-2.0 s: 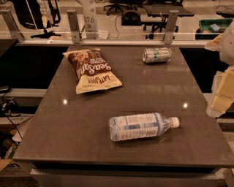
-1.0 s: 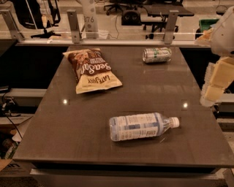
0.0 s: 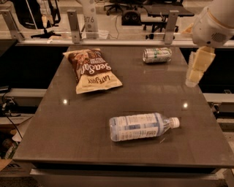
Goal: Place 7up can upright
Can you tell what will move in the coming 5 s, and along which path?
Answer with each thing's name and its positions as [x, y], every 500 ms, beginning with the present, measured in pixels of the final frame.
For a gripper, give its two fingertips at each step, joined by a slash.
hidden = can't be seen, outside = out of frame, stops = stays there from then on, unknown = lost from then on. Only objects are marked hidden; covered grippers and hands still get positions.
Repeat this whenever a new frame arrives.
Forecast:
robot gripper with yellow fingers: [190, 85]/[182, 34] [181, 77]/[170, 33] [175, 72]/[165, 33] [171, 70]/[162, 35] [169, 71]/[161, 37] [168, 72]/[160, 40] [167, 73]/[159, 42] [166, 73]/[158, 46] [165, 72]/[159, 50] [165, 69]/[162, 52] [165, 64]/[161, 49]

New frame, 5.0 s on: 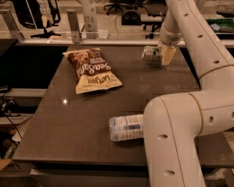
silver and green 7up can: [156, 54] [157, 43] [158, 32] [160, 19] [163, 8] [165, 1] hidden hidden hidden hidden hidden
robot gripper with yellow fingers: [165, 64]/[161, 49] [166, 53]/[162, 37] [167, 42]/[162, 25] [171, 27]/[163, 11] [173, 16]/[166, 1] [177, 4]/[169, 0] outside outside outside outside outside

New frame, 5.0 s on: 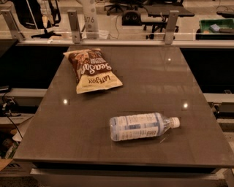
silver and green 7up can: hidden [175, 3] [179, 16] [180, 29] [176, 39] [173, 47] [170, 58] [167, 64] [165, 67] [163, 69] [161, 72]
robot gripper with yellow fingers: outside outside [178, 5]/[187, 6] [173, 15]/[182, 16] [167, 28]/[177, 27] [163, 40]/[174, 36] [159, 53]/[170, 47] [156, 60]/[168, 52] [153, 62]/[166, 56] [151, 63]/[165, 57] [150, 65]/[163, 60]

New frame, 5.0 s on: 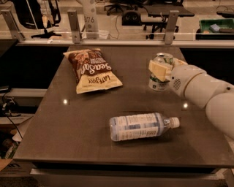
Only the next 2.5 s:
silver and green 7up can: [161, 72] [159, 72] [156, 73] [154, 74] [152, 76] [151, 77]
robot gripper with yellow fingers: [150, 65]/[163, 60] [148, 66]/[161, 60] [146, 67]/[159, 61] [144, 68]/[158, 63] [142, 70]/[156, 64] [141, 72]/[156, 65]

